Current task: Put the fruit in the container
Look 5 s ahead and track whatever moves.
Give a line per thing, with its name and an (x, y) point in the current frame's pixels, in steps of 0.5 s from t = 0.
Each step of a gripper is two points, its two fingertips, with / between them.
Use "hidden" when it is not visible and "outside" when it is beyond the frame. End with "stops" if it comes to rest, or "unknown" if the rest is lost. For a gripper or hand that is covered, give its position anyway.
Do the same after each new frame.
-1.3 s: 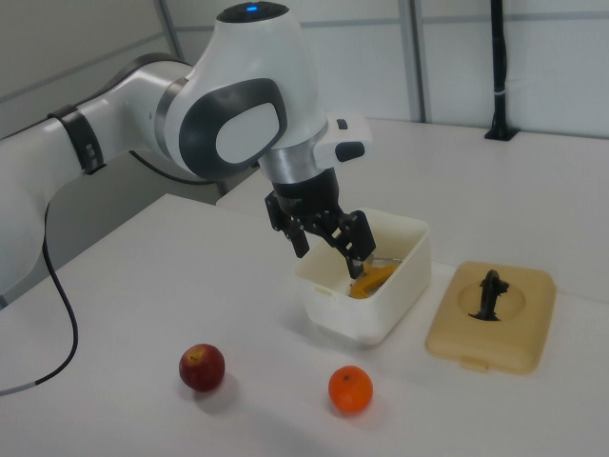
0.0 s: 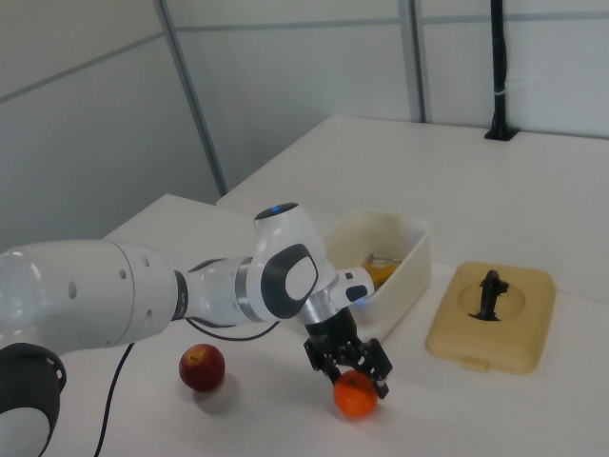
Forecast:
orange: (355, 394) (347, 338) (340, 283) (350, 288) (360, 294) (370, 299) stops
red apple: (202, 368) (202, 368) (202, 368) (202, 368) (202, 368) (202, 368) (202, 368) (203, 368) (210, 368) (238, 345) (295, 294)
gripper: (384, 394)/(344, 388) (380, 389)/(349, 385) (364, 292)/(335, 279) (361, 270)/(338, 254) (365, 261)/(340, 240) (302, 291)/(273, 276) (242, 331)/(213, 320) (220, 356)/(192, 348) (221, 369)/(194, 362) (239, 339)/(215, 331) (294, 263)/(270, 246)

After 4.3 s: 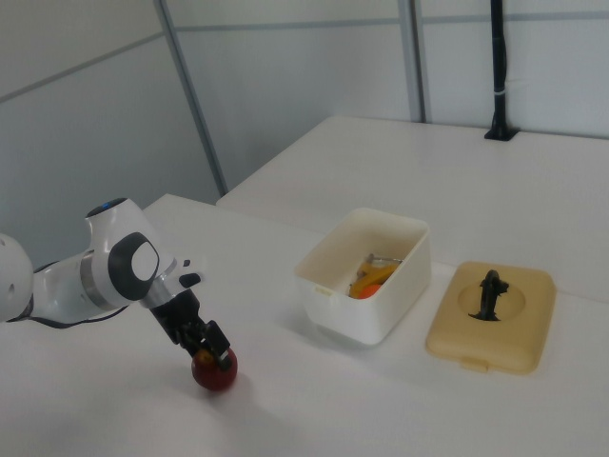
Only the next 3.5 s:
red apple: (214, 368) (271, 316) (327, 264) (337, 264) (333, 278) (330, 288) stops
gripper: (227, 366)/(202, 359) (265, 281)/(242, 267) (341, 260)/(318, 240) (352, 258)/(327, 235) (318, 282)/(285, 266) (317, 299)/(275, 288) (321, 293)/(278, 283) unknown

